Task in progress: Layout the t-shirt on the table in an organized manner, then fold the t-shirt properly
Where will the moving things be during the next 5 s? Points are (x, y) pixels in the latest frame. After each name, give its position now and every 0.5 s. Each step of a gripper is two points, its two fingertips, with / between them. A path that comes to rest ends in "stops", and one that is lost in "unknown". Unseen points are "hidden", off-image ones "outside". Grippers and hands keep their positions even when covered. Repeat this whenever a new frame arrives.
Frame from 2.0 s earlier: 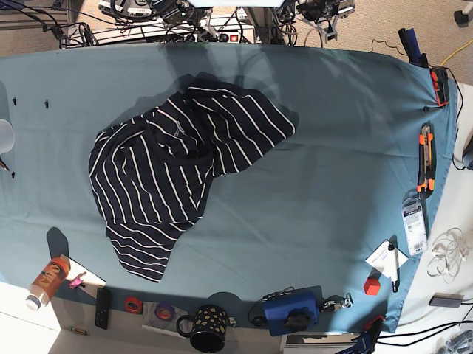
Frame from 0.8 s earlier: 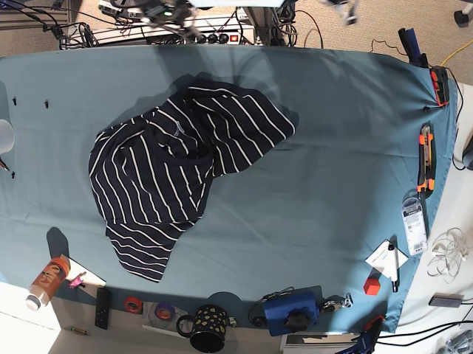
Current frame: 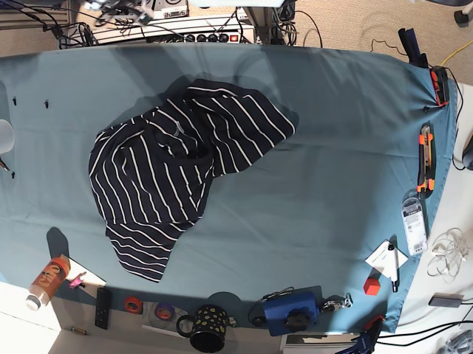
navy white-striped t-shirt: (176, 167) (176, 167) (176, 167) (176, 167) (175, 168) (171, 168) (166, 168) (163, 168) (163, 168) (162, 170) (162, 173)
robot's left gripper: outside (388, 45)/(387, 45) (391, 77)/(383, 75) (399, 79)/(376, 73) (400, 84)/(377, 78) (400, 84)/(377, 78) (393, 84)/(370, 76) (364, 112)/(342, 100) (304, 137)/(282, 127) (297, 145)/(278, 136) (277, 142)/(274, 141)
robot's right gripper: outside (110, 75)/(109, 75) (111, 99)/(98, 107) (150, 130)/(131, 141) (134, 163)/(132, 164) (56, 234)/(54, 234) (59, 193)/(49, 192) (24, 227)/(13, 224) (16, 175)/(6, 172) (17, 168)/(7, 165) (21, 170)/(11, 167)

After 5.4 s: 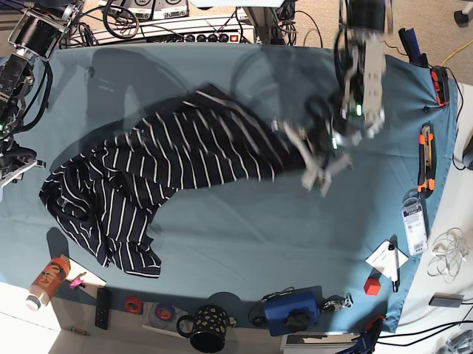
navy white-striped t-shirt: (161, 176) (191, 200) (208, 213) (213, 217) (213, 217) (213, 217) (213, 217) (202, 214) (194, 209) stops
robot's left gripper: (287, 171)/(287, 171) (363, 283)/(362, 283) (348, 286)/(327, 280) (369, 244)/(352, 238) (464, 145)/(444, 143) outside/(472, 135) outside/(472, 136) outside (461, 138)/(442, 136) (457, 136)/(438, 134) (456, 136)/(437, 134)
robot's right gripper: (20, 172)/(10, 169) (23, 174)/(13, 172) (25, 176)/(15, 174) (57, 185)/(47, 185) (84, 175)/(73, 176) (150, 185)/(136, 189) (131, 173)/(131, 173) (57, 171)/(57, 171) (46, 108)/(46, 108) (76, 131)/(69, 128) (80, 170)/(71, 168)

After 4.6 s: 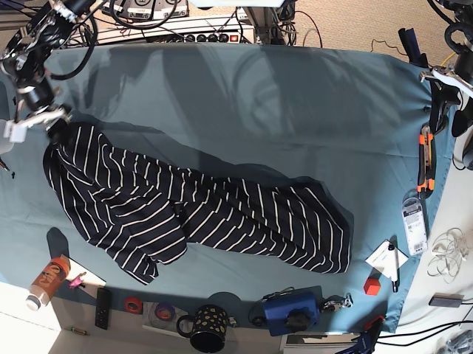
robot's left gripper: (457, 136)/(438, 134) (456, 136)/(438, 134) (456, 137)/(437, 135) (456, 137)/(437, 135) (456, 137)/(437, 135) (456, 137)/(437, 135) (454, 138)/(436, 136) (455, 138)/(436, 136) (456, 141)/(438, 139) (446, 143)/(427, 140) (370, 200)/(348, 193)
robot's right gripper: (75, 138)/(68, 135) (83, 195)/(73, 194) (121, 201)/(111, 201) (115, 200)/(114, 200) (94, 166)/(93, 166) (83, 133)/(71, 137) (84, 192)/(73, 191) (120, 184)/(113, 181) (145, 191)/(144, 190) (121, 233)/(120, 233) (60, 198)/(59, 198)

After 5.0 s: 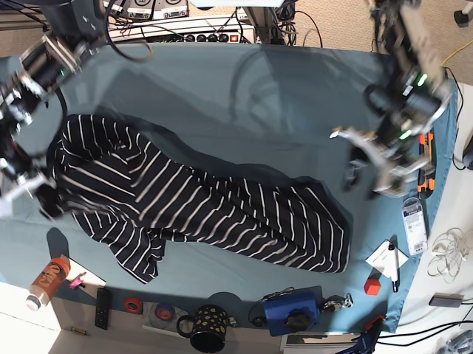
navy white-striped t-shirt: (185, 202) (184, 201) (182, 201) (182, 201) (184, 194) (186, 187) (188, 180) stops
robot's left gripper: (370, 200)/(348, 193) (339, 245)/(321, 239) (337, 273)/(320, 270) (323, 243)/(321, 243) (318, 269)/(317, 268) (327, 178)/(326, 177) (339, 124)/(335, 122) (367, 181)/(342, 171) (363, 184)/(343, 182) (347, 172)/(334, 171) (339, 166)/(338, 166)
robot's right gripper: (60, 198)/(59, 198) (53, 181)/(53, 181) (55, 181)/(54, 181) (55, 181)/(54, 181) (55, 189)/(54, 188) (52, 184)/(51, 184) (42, 157)/(42, 157) stops

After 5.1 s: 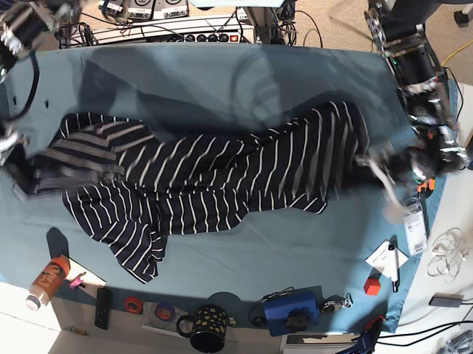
navy white-striped t-shirt: (189, 179) (192, 178) (204, 201) (213, 235) (240, 264) (266, 279) (296, 273) (292, 274) (280, 267) (269, 247) (269, 228)
robot's left gripper: (344, 182)/(344, 182) (406, 160)/(405, 160) (450, 157)/(449, 157) outside/(472, 246) outside outside outside outside outside (378, 339)/(377, 339) (364, 351)/(343, 346)
robot's right gripper: (38, 172)/(37, 172) (79, 231)/(77, 232) (75, 303)/(74, 303) (60, 349)/(58, 350) outside outside outside outside outside (74, 322)/(73, 321) (81, 319)/(69, 314)

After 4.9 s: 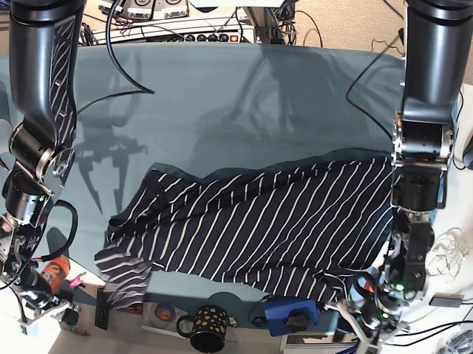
navy white-striped t-shirt: (269, 228) (269, 228) (269, 228) (269, 228) (269, 228) (268, 228) (264, 229) (237, 210) (228, 204) stops
robot's left gripper: (361, 351)/(340, 345) outside (423, 293)/(413, 293) outside/(472, 196) outside outside outside outside (449, 133)/(441, 129) (404, 133)/(392, 129) (392, 183)/(379, 179)
robot's right gripper: (80, 317)/(68, 313) (81, 331)/(70, 328) (64, 273)/(53, 273) (77, 178)/(67, 176) (150, 168)/(139, 168) (175, 175)/(169, 175) (134, 184)/(132, 184) (50, 152)/(48, 152) (66, 133)/(64, 133) (64, 132)/(62, 132) (62, 130)/(60, 130)

